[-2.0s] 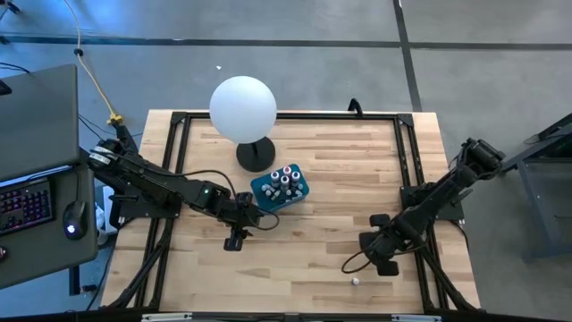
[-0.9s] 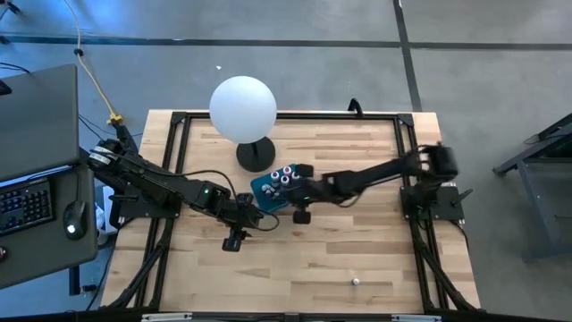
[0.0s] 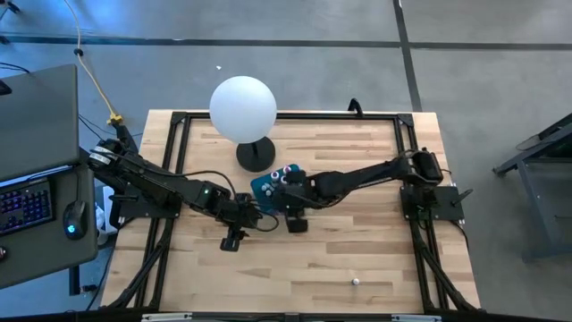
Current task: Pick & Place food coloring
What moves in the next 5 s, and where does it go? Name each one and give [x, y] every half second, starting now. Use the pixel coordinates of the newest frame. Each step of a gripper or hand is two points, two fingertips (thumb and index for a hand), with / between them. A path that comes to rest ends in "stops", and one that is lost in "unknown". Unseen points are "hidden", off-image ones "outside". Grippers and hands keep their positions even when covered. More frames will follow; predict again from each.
small food coloring bottle: [355, 282] [355, 282] hidden hidden hidden hidden hidden hidden [273, 224] hidden hidden
robot's left gripper: [251, 225]/[249, 235] [251, 226]/[250, 236] [253, 229]/[252, 239] [254, 229]/[251, 239] [254, 229]/[251, 239] [254, 229]/[251, 239] [253, 230]/[251, 239] [253, 229]/[250, 239] [246, 243]/[243, 253] [240, 254]/[238, 265] [240, 261]/[238, 272]
robot's right gripper: [285, 208]/[284, 201] [334, 265]/[336, 258] [353, 275]/[355, 268] [345, 284]/[348, 277] [352, 289]/[354, 282] [357, 289]/[359, 282] [358, 287]/[360, 282] [304, 261]/[304, 255] [276, 195]/[276, 193] [280, 229]/[277, 221] [276, 225]/[273, 217]

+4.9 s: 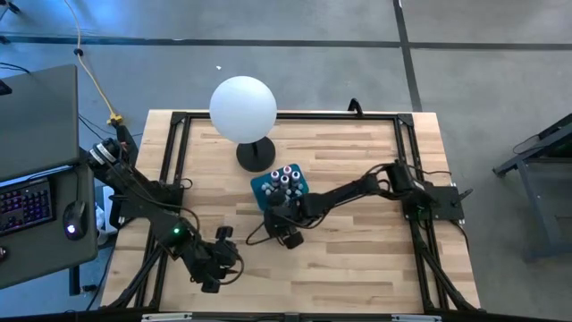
robot's left gripper: [240, 261]/[238, 272] [240, 261]/[237, 272] [240, 261]/[237, 272] [241, 259]/[238, 271] [238, 248]/[235, 259] [209, 188]/[210, 199] [212, 180]/[215, 189] [214, 183]/[216, 191] [219, 193]/[219, 203] stops
robot's right gripper: [276, 226]/[273, 217] [272, 229]/[271, 225] [267, 190]/[267, 186] [270, 192]/[270, 184] [279, 200]/[280, 188] [336, 201]/[337, 189] [360, 198]/[359, 187] [373, 193]/[371, 181] stops

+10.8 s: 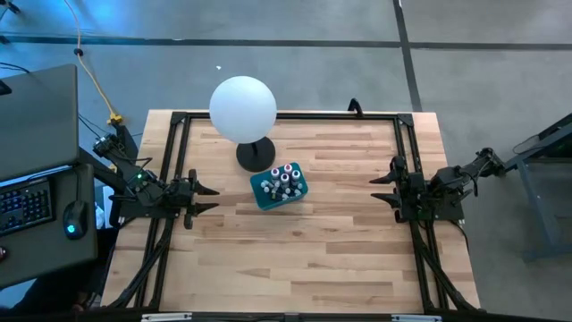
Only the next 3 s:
human hand: outside outside outside outside [45, 223]/[59, 209] [53, 223]/[65, 210] [61, 223]/[71, 210]

